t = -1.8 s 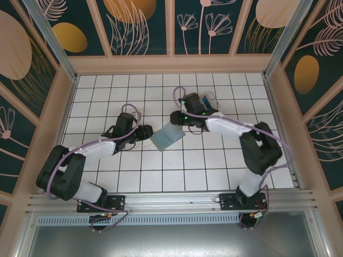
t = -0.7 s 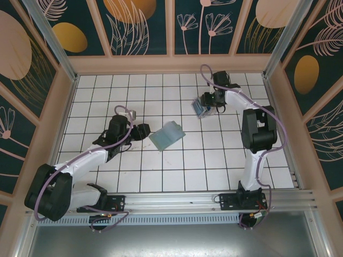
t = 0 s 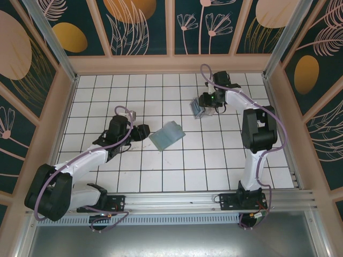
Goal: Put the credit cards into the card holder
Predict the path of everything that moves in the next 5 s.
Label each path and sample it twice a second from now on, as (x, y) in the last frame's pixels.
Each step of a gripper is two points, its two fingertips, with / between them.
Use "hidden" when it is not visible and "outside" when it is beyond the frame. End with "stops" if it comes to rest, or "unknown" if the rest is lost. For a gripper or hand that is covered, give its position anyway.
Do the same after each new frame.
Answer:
orange card with black stripe: hidden hidden hidden (208, 104) (181, 118) (172, 133) (169, 136) (168, 134) (167, 134) (165, 132) (161, 134)
robot's left gripper: (140, 129)/(148, 128) (139, 131)/(148, 129) (139, 131)/(148, 130) (140, 133)/(149, 131) (143, 144)/(151, 143) (146, 146)/(153, 144) (149, 145)/(152, 144) (148, 140)/(150, 139) (146, 137)/(148, 136) stops
robot's right gripper: (201, 104)/(206, 104) (202, 102)/(206, 102) (205, 102)/(205, 102) (213, 97)/(213, 97) (187, 109)/(187, 109) (176, 132)/(176, 132) (173, 132)/(173, 132) (172, 131)/(172, 131) (172, 131)/(172, 131) (169, 129)/(169, 129) (166, 132)/(166, 132)

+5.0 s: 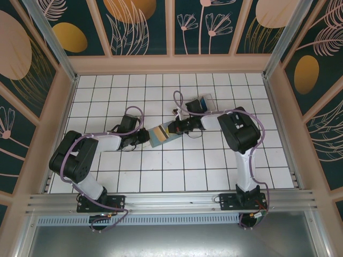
green card holder: (165, 134) (164, 135) (162, 136) (160, 138) stops
orange card with black stripe: (161, 134) (156, 136) (154, 137) (152, 138) stops
robot's left gripper: (146, 137)/(148, 136) (145, 136)/(147, 136) (143, 136)/(145, 136) (139, 134)/(141, 133) (138, 135)/(141, 134) (138, 136)/(141, 135) (137, 136)/(140, 135) (129, 136)/(135, 133) (134, 132)/(141, 130) (131, 128)/(141, 126) (131, 130)/(141, 127)
robot's right gripper: (166, 132)/(166, 132) (161, 136)/(161, 136) (157, 138)/(158, 138) (157, 132)/(161, 132) (165, 142)/(171, 143) (161, 143)/(167, 145) (155, 137)/(161, 138) (145, 143)/(151, 143) (168, 113)/(178, 113) (202, 97)/(216, 100) (198, 100)/(208, 103)

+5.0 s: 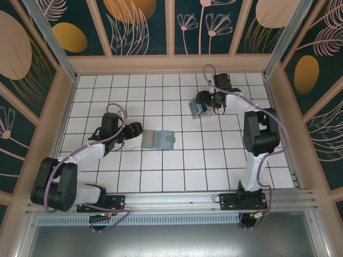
robot's right gripper: (198, 100)/(208, 102) (197, 103)/(205, 104) (197, 104)/(202, 105) (198, 103)/(201, 103) (200, 104)/(200, 104) (199, 103)/(206, 104) (195, 103)/(205, 103) (200, 103)/(208, 103) (200, 104)/(208, 104) (201, 104)/(208, 104) (205, 103)/(209, 103)

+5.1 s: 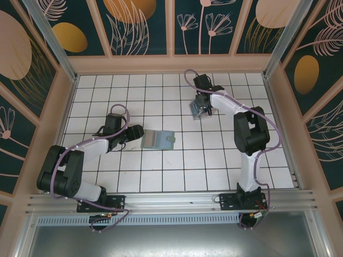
blue credit card: (204, 106) (205, 106) (202, 105) (194, 109) (169, 136) (163, 138) (162, 139) (162, 139) (161, 139) (158, 139) (155, 139)
robot's left gripper: (133, 134)/(142, 131) (133, 134)/(142, 131) (133, 134)/(142, 131) (134, 132)/(143, 129) (137, 136)/(145, 134) (141, 140)/(145, 139) stops
robot's right gripper: (206, 103)/(209, 102) (206, 102)/(207, 102) (204, 100)/(204, 100) (197, 104)/(197, 104) (172, 135)/(172, 135) (166, 136)/(166, 136) (165, 137)/(165, 137) (166, 137)/(166, 137) (164, 137)/(164, 137) (161, 137)/(161, 137) (160, 138)/(160, 138)

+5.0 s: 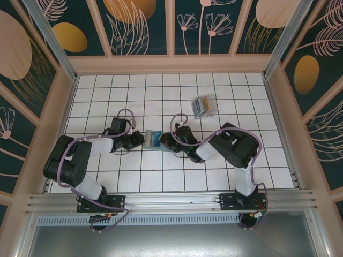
green card holder: (159, 141) (159, 140) (159, 140) (159, 140) (159, 140) (159, 140) (156, 140) (155, 141) (153, 140) stops
robot's left gripper: (143, 141)/(144, 140) (144, 141)/(145, 141) (144, 141)/(145, 141) (144, 141)/(145, 141) (140, 140)/(144, 139) (137, 140)/(144, 138) (140, 140)/(146, 138) (143, 135)/(148, 132) (152, 137)/(156, 135) (150, 137)/(153, 135) (143, 134)/(148, 132)
robot's right gripper: (160, 138)/(160, 138) (156, 137)/(158, 138) (159, 138)/(161, 139) (157, 140)/(157, 140) (158, 137)/(160, 137) (169, 137)/(178, 138) (165, 141)/(173, 141) (162, 140)/(169, 140) (157, 139)/(162, 140) (162, 140)/(167, 140) (162, 136)/(168, 131)

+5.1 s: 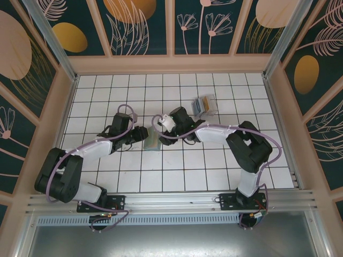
green card holder: (152, 139) (152, 139) (152, 140) (152, 139) (152, 139) (156, 138) (160, 137) stops
robot's left gripper: (143, 134)/(147, 133) (143, 137)/(147, 136) (143, 139)/(147, 138) (144, 138)/(147, 137) (144, 138)/(147, 137) (143, 138)/(147, 137) (143, 138)/(147, 137) (144, 138)/(147, 137) (151, 138)/(155, 138) stops
robot's right gripper: (161, 138)/(166, 132) (159, 140)/(161, 134) (162, 139)/(162, 139) (163, 145)/(164, 139) (160, 141)/(160, 136) (160, 140)/(161, 138) (168, 138)/(168, 138) (167, 136)/(168, 134) (166, 137)/(168, 134) (170, 129)/(175, 127) (172, 141)/(178, 140)

